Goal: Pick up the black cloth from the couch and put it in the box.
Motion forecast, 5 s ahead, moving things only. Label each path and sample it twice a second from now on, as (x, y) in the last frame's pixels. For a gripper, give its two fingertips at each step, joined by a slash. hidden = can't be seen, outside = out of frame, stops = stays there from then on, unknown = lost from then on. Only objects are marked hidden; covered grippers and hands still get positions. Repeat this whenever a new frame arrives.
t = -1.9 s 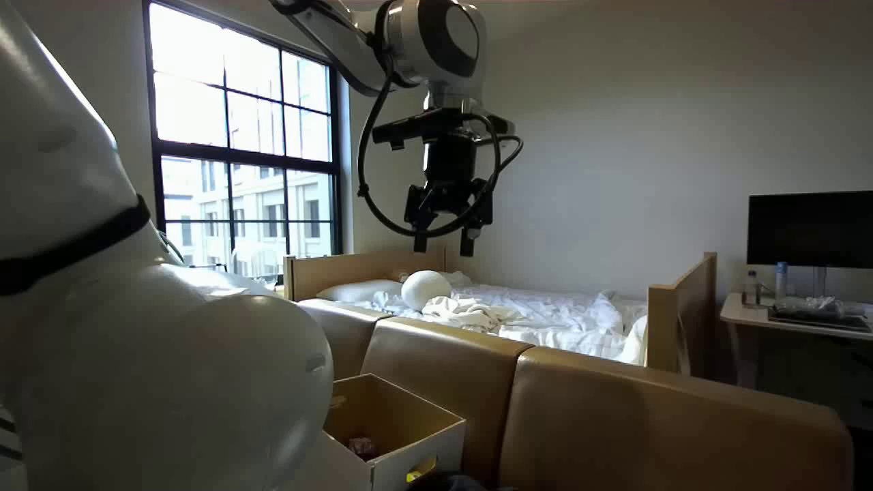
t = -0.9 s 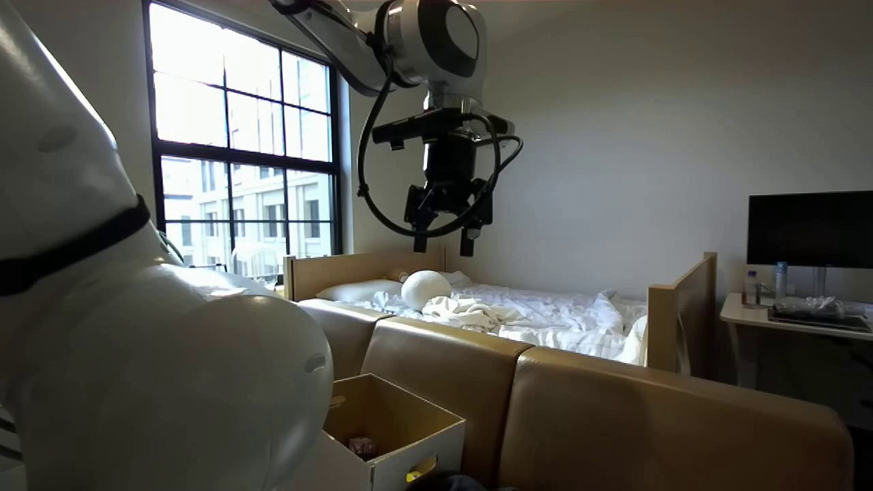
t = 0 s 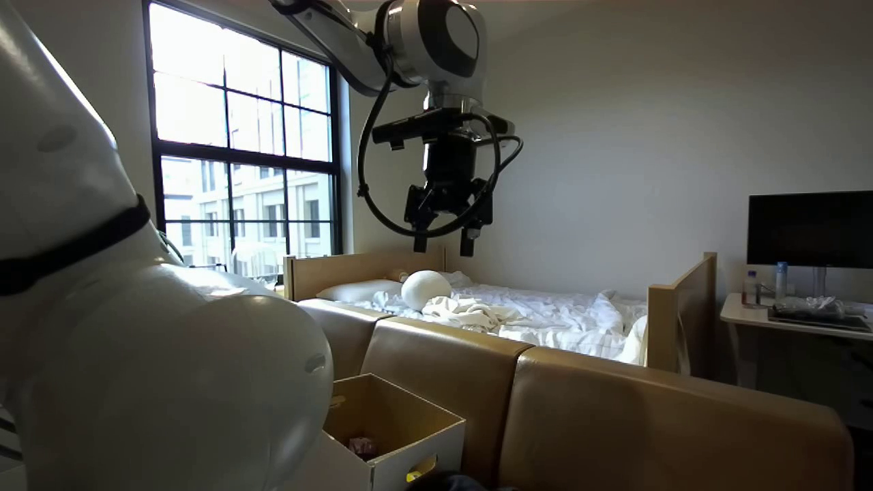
gripper: (465, 256)/(423, 253) (465, 256)/(423, 253) (466, 295)/(438, 288) (492, 373)/(475, 358) (486, 378)/(472, 362) (488, 430)/(487, 404) (454, 467)/(467, 438) outside/(451, 482) outside outside outside

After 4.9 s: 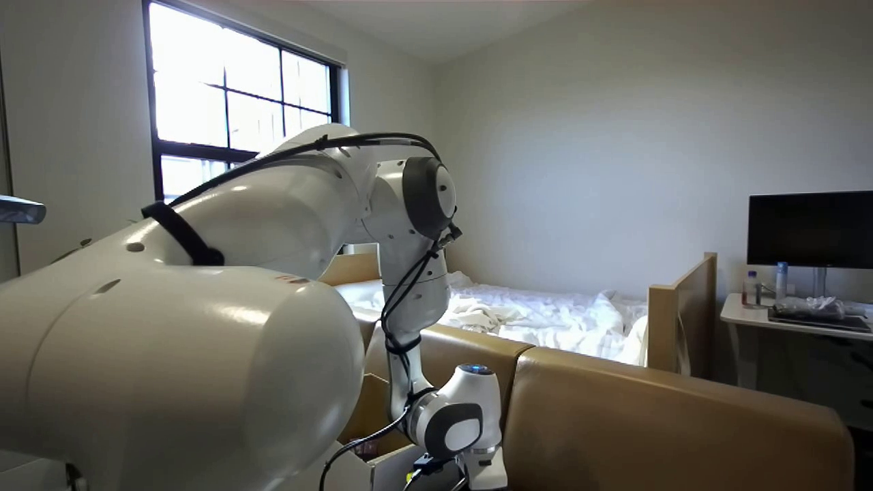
black cloth: hidden hidden (482, 466) (493, 442) (495, 416) (518, 373) (537, 311) (506, 242) (485, 201) (460, 220) (480, 291)
gripper: outside outside (469, 459)/(470, 456) (490, 380)/(491, 380) (482, 321)/(483, 321) (520, 246)/(520, 247) (515, 190)/(514, 192) (499, 124)/(500, 127) (462, 63)/(464, 65) (468, 93)/(470, 96) (473, 184)/(473, 185)

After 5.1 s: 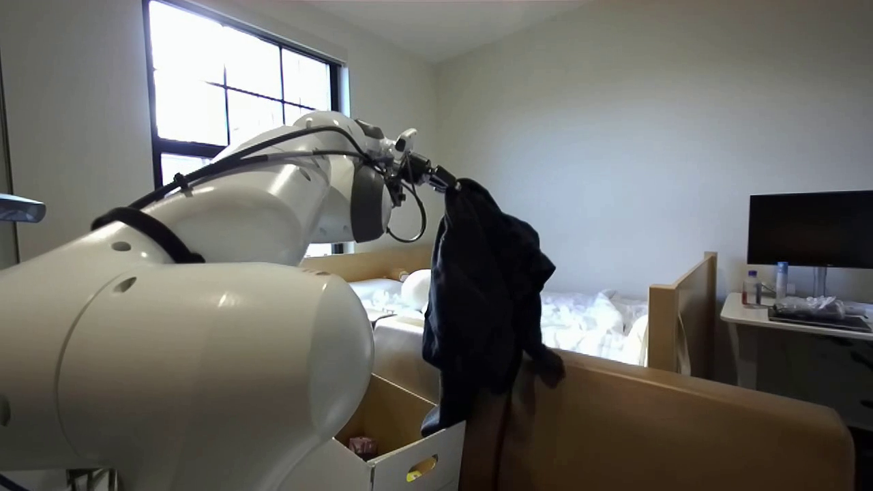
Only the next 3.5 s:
black cloth: (483, 300) (431, 327) (406, 368) (401, 395) (397, 419) (396, 428) stops
gripper: (469, 193)/(469, 194) (430, 218)/(430, 219) (399, 263)/(398, 263) (379, 300)/(379, 301) (379, 390)/(379, 391) (368, 422)/(367, 423) (404, 350)/(403, 351) (428, 262)/(418, 263)

